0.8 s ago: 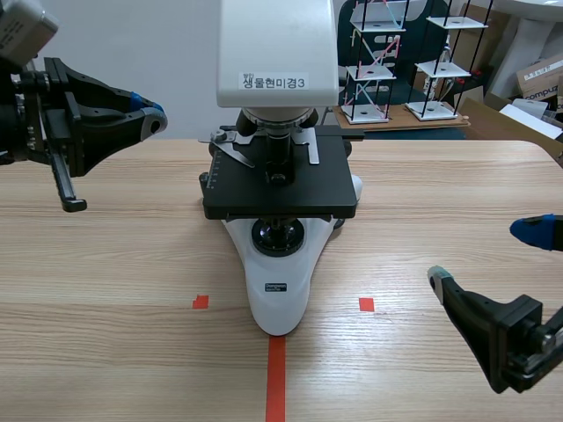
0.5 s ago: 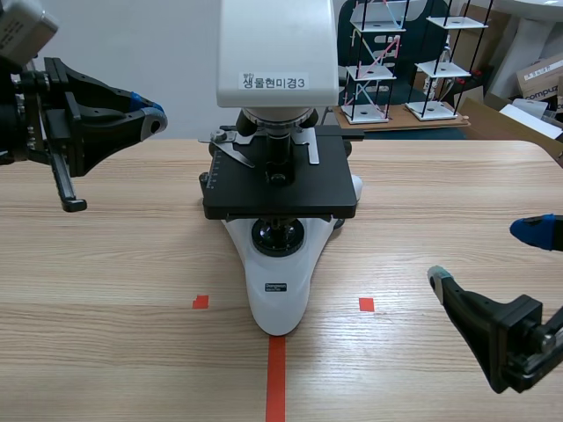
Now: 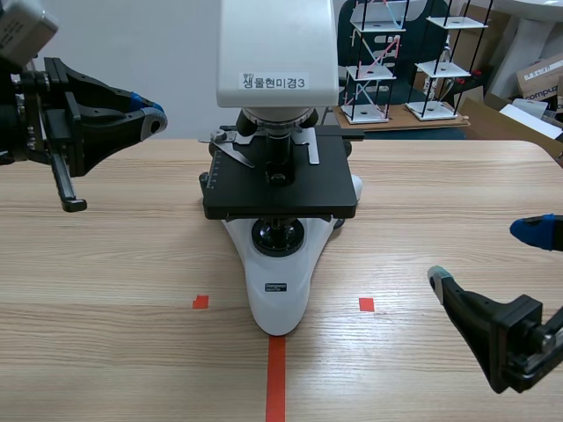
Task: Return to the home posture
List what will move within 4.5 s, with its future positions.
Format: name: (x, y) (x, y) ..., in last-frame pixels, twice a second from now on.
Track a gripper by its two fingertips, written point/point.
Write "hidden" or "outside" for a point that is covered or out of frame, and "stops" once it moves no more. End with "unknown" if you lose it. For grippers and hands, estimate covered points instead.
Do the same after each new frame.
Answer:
robot's left gripper: (164, 117)/(164, 117) (163, 126)/(163, 126) (62, 111)/(62, 111) (4, 161)/(40, 183) outside/(41, 283) outside/(21, 302) outside/(26, 308) stops

